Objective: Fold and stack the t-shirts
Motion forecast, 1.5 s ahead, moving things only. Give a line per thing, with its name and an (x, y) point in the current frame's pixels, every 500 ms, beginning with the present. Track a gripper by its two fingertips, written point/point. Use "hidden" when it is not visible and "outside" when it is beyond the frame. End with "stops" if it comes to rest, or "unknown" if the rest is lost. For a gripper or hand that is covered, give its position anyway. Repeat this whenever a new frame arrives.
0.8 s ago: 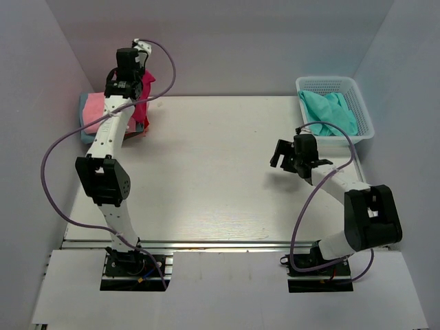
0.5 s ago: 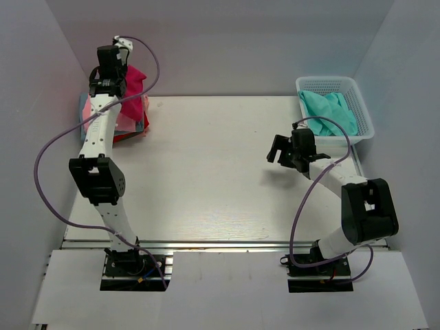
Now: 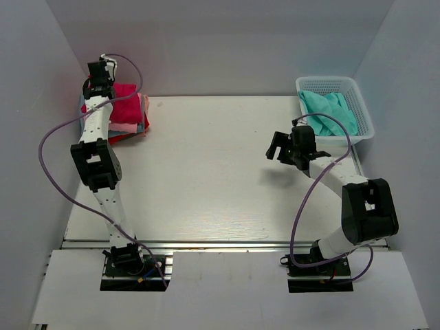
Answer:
robot's left gripper: (95, 95)/(96, 95) (73, 92)/(95, 95) (84, 87)/(108, 83) (170, 151)/(191, 152)
robot's right gripper: (268, 153)/(286, 158) (264, 155)/(282, 159) (258, 152)/(275, 154) (261, 166)/(276, 166)

